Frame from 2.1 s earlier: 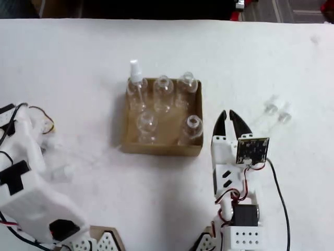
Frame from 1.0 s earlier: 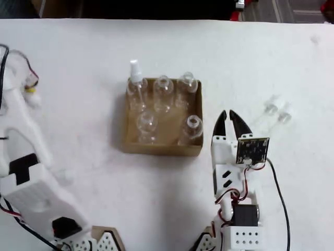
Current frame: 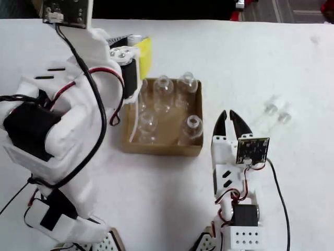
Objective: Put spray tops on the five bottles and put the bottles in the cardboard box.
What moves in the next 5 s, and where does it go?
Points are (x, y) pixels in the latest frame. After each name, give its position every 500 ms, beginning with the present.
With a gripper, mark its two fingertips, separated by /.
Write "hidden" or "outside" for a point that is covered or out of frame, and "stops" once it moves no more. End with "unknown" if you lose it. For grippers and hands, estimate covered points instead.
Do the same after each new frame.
white spray top: (137, 65) (135, 98) (144, 68) (155, 49) (166, 32) (166, 33) (165, 39) (162, 50) (162, 63) (163, 76) (162, 82)
left gripper: (133, 35)/(150, 37) (133, 72)/(152, 78) (140, 41)/(155, 44) (152, 24)/(166, 27) (165, 10)/(178, 14) (165, 11)/(178, 15) (162, 17)/(175, 20) (157, 29)/(169, 31) (158, 45)/(170, 47) (161, 59)/(171, 62) (160, 64)/(171, 67)

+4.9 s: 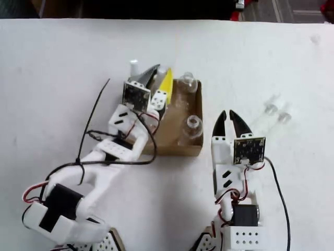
clear plastic bottle: (147, 127) (147, 127) (145, 124) (144, 121) (143, 117) stops
left gripper: (160, 64)/(171, 67) (161, 62)/(172, 65) (158, 66)/(170, 69) (156, 66)/(170, 70) (154, 66)/(171, 70) (126, 74)/(146, 77) (82, 88)/(104, 87) (94, 92)/(115, 92) (121, 93)/(141, 95) (138, 95)/(157, 99) (140, 97)/(157, 101)

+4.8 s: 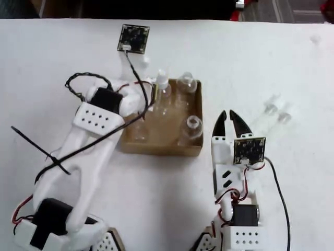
clear plastic bottle: (143, 115) (143, 115) (142, 116) (142, 117) (141, 121) (140, 127) stops
left gripper: (139, 96)/(157, 100) (141, 98)/(158, 102) (140, 99)/(156, 104) (139, 101)/(154, 105) (135, 108)/(151, 112) (132, 116)/(148, 121) (134, 117)/(151, 123) (134, 117)/(168, 125) (95, 112)/(138, 114) (48, 148)/(90, 136) (44, 165)/(80, 147)

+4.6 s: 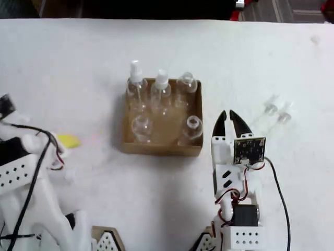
white spray top: (68, 172) (68, 172) (68, 172) (68, 172) (67, 172) (64, 173) (58, 162) (59, 129) (86, 100) (119, 77) (142, 78)
left gripper: (39, 157)/(80, 142) (45, 167)/(80, 149) (51, 177)/(81, 155) (56, 183)/(79, 157) (56, 181)/(77, 155) (54, 178)/(69, 159) (45, 159)/(53, 148) (48, 120)/(60, 111) (76, 80)/(89, 79) (114, 51)/(129, 57) (144, 51)/(159, 59)

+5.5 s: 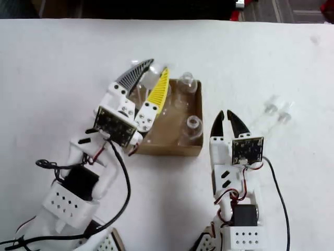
white spray top: (148, 85) (146, 84) (145, 89) (144, 99) (142, 109) (140, 119) (139, 123) (139, 123) (141, 119) (143, 114) (143, 112)
left gripper: (154, 59)/(167, 67) (150, 58)/(164, 66) (149, 64)/(162, 71) (145, 77)/(158, 83) (142, 90)/(155, 95) (140, 101)/(152, 107) (138, 106)/(150, 111) (137, 107)/(150, 114) (132, 108)/(150, 116) (128, 109)/(150, 118) (100, 109)/(126, 112)

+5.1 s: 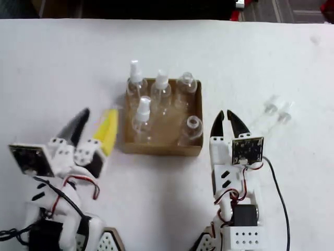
white spray top: (143, 112) (143, 112) (143, 112) (143, 112) (143, 112) (143, 112) (143, 112) (143, 112) (143, 112) (156, 111) (188, 106)
clear plastic bottle: (142, 129) (142, 129) (142, 129) (142, 129) (142, 129) (142, 129) (142, 129) (142, 129) (142, 129) (148, 127) (162, 122)
left gripper: (88, 108)/(114, 109) (81, 119)/(104, 117) (81, 116)/(104, 117) (96, 118)/(119, 122) (100, 119)/(125, 123) (98, 121)/(130, 125) (103, 120)/(117, 125) (110, 110)/(120, 113) (110, 103)/(118, 106) (115, 115)/(125, 115) (103, 115)/(112, 118)
right gripper: (222, 110)/(228, 110) (222, 110)/(228, 110) (220, 111)/(225, 111) (219, 111)/(224, 111) (219, 111)/(224, 111) (219, 111)/(224, 111) (189, 117)/(195, 116) (199, 108)/(206, 105) (235, 104)/(242, 104) (247, 96)/(253, 96) (265, 74)/(271, 75)

